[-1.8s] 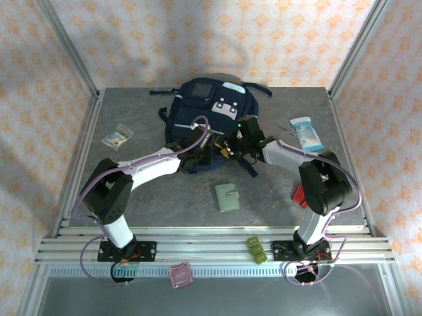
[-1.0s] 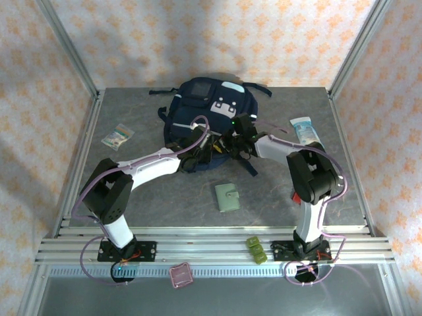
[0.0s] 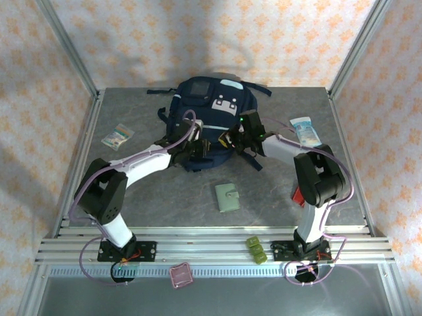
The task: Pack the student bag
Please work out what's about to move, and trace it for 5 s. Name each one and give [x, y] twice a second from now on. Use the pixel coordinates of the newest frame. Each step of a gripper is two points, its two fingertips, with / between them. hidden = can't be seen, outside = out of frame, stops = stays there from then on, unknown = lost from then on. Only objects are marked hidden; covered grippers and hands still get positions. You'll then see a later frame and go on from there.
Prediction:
left gripper: [210, 143]/[208, 154] [213, 144]/[211, 154] [214, 145]/[212, 154] [215, 148]/[213, 156] [216, 150]/[215, 158] [213, 152]/[211, 160] [191, 149]/[191, 158] [200, 147]/[198, 160] [214, 143]/[210, 155] [215, 136]/[212, 145] [211, 130]/[209, 136]
right gripper: [219, 139]/[223, 144] [218, 136]/[222, 141] [219, 136]/[222, 141] [219, 134]/[223, 140] [219, 133]/[223, 139] [219, 133]/[223, 138] [216, 134]/[220, 139] [217, 123]/[222, 130] [218, 118]/[223, 127] [227, 129]/[231, 137] [243, 163]/[247, 169]

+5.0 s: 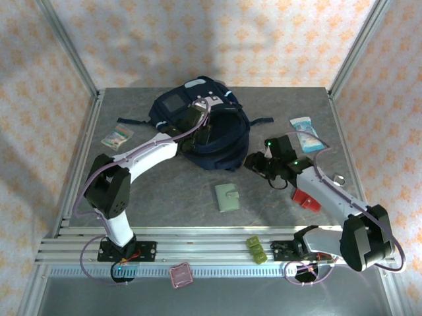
green wallet: [228, 197] [228, 197] [227, 197] [225, 192] [234, 174] [232, 146] [226, 131] [221, 127] [218, 129] [213, 130] [208, 130]
right gripper: [244, 161]/[248, 167] [236, 186]/[238, 195] [230, 194]/[231, 205] [227, 192]/[228, 202] [236, 177]/[236, 186] [237, 150]/[238, 157] [232, 135]/[234, 141] [228, 130]/[231, 136] [224, 132]/[226, 137] [226, 134]/[229, 141] [249, 144]/[255, 153]

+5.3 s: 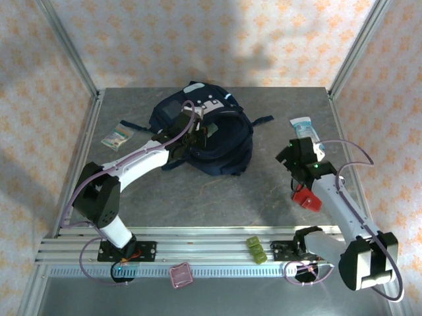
red wallet: [307, 198] [291, 192] [278, 187] [273, 185] [272, 186] [265, 187] [261, 188] [260, 184] [264, 161] [242, 143] [231, 128]
right gripper: [276, 158]/[284, 166] [266, 168]/[276, 180] [262, 167]/[272, 181] [265, 157]/[277, 169] [265, 163]/[279, 176] [259, 178]/[277, 193] [259, 183]/[272, 195] [263, 182]/[269, 190] [270, 163]/[274, 168] [248, 145]/[252, 151] [237, 130]/[241, 136]

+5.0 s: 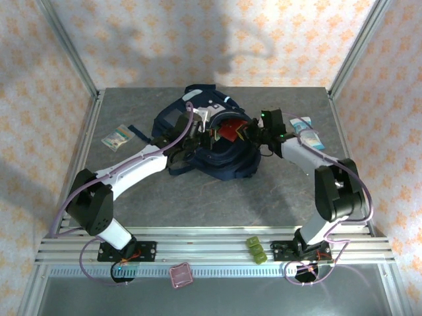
navy blue backpack: [208, 133] [208, 133] [208, 133] [208, 133] [208, 133] [201, 130] stops
left gripper: [214, 134]/[213, 140] [214, 134]/[213, 141] [215, 133]/[211, 148] [201, 130]/[196, 145] [199, 133]/[196, 146] [198, 133]/[197, 143] [199, 127]/[198, 136] [201, 124]/[200, 133] stops
right gripper: [237, 130]/[241, 136] [233, 133]/[240, 143] [236, 138]/[246, 152] [239, 144]/[249, 155] [242, 151]/[250, 161] [245, 140]/[250, 148] [239, 136]/[244, 144] [225, 145]/[231, 155] [217, 143]/[224, 155] [209, 142]/[216, 152] [209, 144]/[215, 152]

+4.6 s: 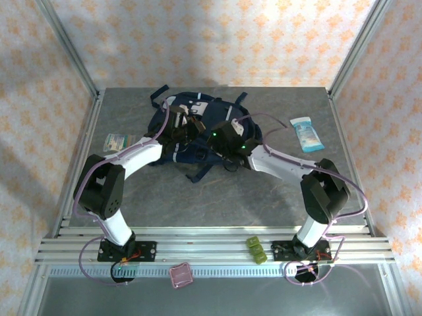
navy blue backpack: [202, 129] [203, 129] [204, 130] [204, 130] [204, 130] [204, 130] [204, 130] [205, 131] [209, 133] stops
left gripper: [202, 124]/[201, 132] [203, 124]/[202, 132] [205, 125]/[203, 133] [205, 126]/[204, 133] [205, 126]/[204, 133] [205, 126]/[204, 133] [205, 128]/[204, 135] [207, 131]/[205, 138] [207, 131]/[205, 140] [200, 121]/[196, 132] [200, 128]/[197, 140]
right gripper: [208, 142]/[214, 152] [209, 144]/[215, 152] [215, 146]/[221, 154] [217, 146]/[223, 155] [212, 145]/[220, 154] [211, 146]/[219, 154] [212, 150]/[218, 156] [218, 153]/[222, 157] [228, 156]/[232, 161] [212, 160]/[216, 168] [206, 162]/[210, 171]

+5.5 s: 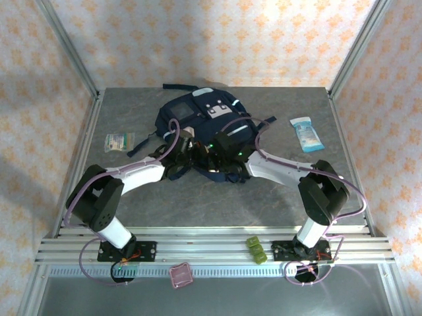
left gripper: [207, 148]/[204, 157] [208, 147]/[206, 155] [195, 138]/[194, 145] [184, 126]/[179, 140] [197, 147]/[191, 159] [202, 145]/[199, 155] [200, 145]/[198, 152] [195, 138]/[193, 146] [192, 134]/[189, 144] [195, 134]/[190, 145] [196, 136]/[190, 147]
right gripper: [206, 162]/[210, 171] [236, 155]/[238, 161] [228, 161]/[230, 167] [207, 159]/[210, 165] [206, 159]/[209, 165] [206, 159]/[209, 165] [210, 160]/[213, 167] [209, 156]/[215, 165] [209, 153]/[215, 163] stops

